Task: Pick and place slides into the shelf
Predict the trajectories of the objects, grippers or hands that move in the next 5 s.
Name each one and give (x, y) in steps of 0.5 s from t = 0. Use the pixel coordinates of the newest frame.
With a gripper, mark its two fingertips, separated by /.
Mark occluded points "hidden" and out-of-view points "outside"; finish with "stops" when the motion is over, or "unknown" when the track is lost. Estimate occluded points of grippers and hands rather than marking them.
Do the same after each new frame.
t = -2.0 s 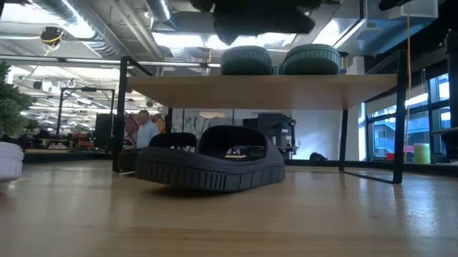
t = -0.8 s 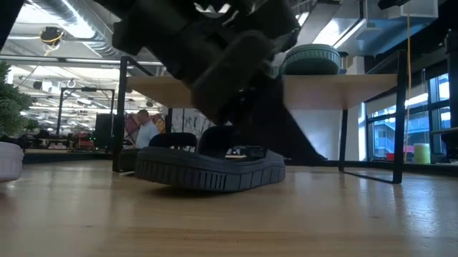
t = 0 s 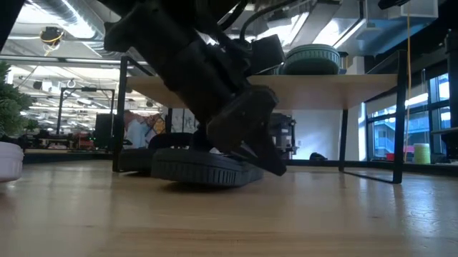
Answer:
black slide sandal: (208, 160) (205, 159) (199, 159) (197, 158) (197, 158) (197, 158) (201, 158) (213, 157) (217, 156) stops
robot's left gripper: (273, 163)/(282, 172) (265, 165)/(273, 175) (260, 152)/(268, 161) (266, 133)/(273, 141) (184, 97)/(132, 65) (157, 156)/(131, 153) (168, 176)/(149, 178) (204, 166)/(202, 170) (199, 163)/(196, 168) (162, 72)/(151, 53) outside

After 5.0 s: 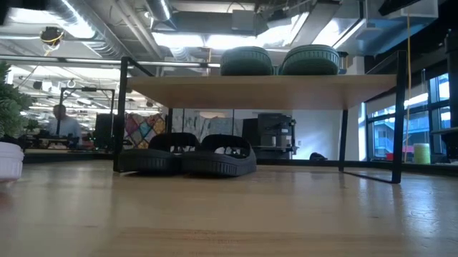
pink slide sandal: (7, 161) (7, 161) (7, 161) (7, 161) (7, 161) (7, 161) (4, 154) (5, 93) (54, 66) (254, 50) (318, 84)
robot's left gripper: outside outside outside outside outside outside outside outside (54, 45)/(54, 45) (258, 32)/(258, 32) (313, 95)/(313, 95)

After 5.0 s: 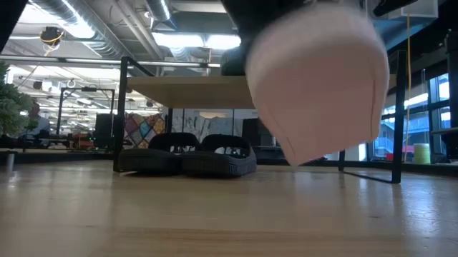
pink slide sandal: (318, 84) (332, 134) (355, 161) (365, 169) (365, 169) (361, 169) (345, 163) stops
robot's left gripper: (313, 95)/(313, 95) (313, 103)/(316, 107) (315, 104)/(320, 111) (295, 19)/outside (429, 95)/outside (347, 189)/(359, 191) (333, 169)/(344, 177) (342, 152)/(355, 157) (348, 147)/(360, 153) (341, 164)/(351, 172) (343, 164)/(354, 170)
robot's right gripper: (387, 3)/(379, 7) (387, 3)/(379, 8) (387, 3)/(379, 8) (387, 5)/(380, 9) (393, 3)/(385, 9) (394, 2)/(386, 8) (395, 2)/(386, 8) (395, 4)/(387, 10) stops

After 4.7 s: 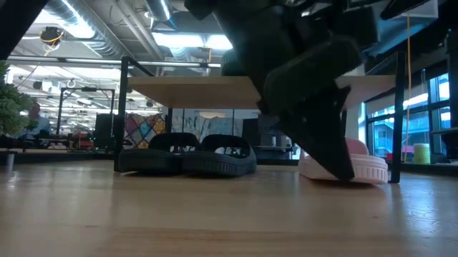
pink slide sandal: (343, 161) (342, 161) (341, 161) (341, 161) (341, 161) (341, 161) (341, 161) (341, 161) (341, 161) (338, 160) (333, 160)
robot's left gripper: (338, 168)/(348, 176) (355, 154)/(368, 159) (349, 148)/(362, 153) (365, 152)/(377, 155) (329, 30)/(330, 7) outside outside outside outside outside (124, 1)/outside
robot's right gripper: (395, 6)/(387, 11) (395, 7)/(387, 12) (396, 8)/(388, 13) (396, 7)/(388, 13) (444, 20)/(425, 28) (449, 80)/(426, 83) (390, 125)/(379, 124) (389, 153)/(379, 152) (386, 159)/(377, 158) (386, 162)/(377, 161) (370, 168)/(364, 166)

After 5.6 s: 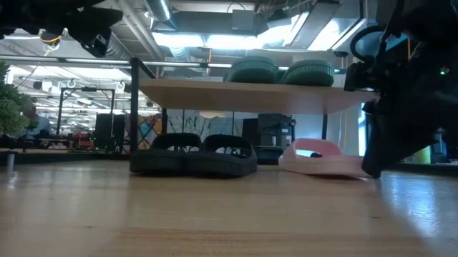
robot's left gripper: (122, 13)/outside (122, 13)/outside outside outside outside outside stops
robot's right gripper: (367, 171)/(364, 167) (372, 171)/(369, 168) (369, 91)/(362, 91) (386, 45)/(379, 50) (390, 62)/(382, 66) (396, 95)/(388, 96) (394, 90)/(386, 92) (392, 85)/(384, 88) stops

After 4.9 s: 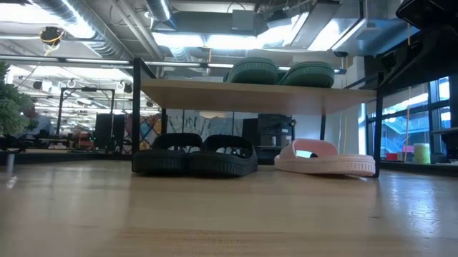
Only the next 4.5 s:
pink slide sandal: hidden hidden hidden hidden hidden hidden hidden (272, 84) (272, 111) (271, 139)
robot's left gripper: outside outside outside outside outside outside (249, 75)/(249, 75) (276, 121)/(276, 121) (278, 140)/(283, 143) (279, 142)/(289, 146)

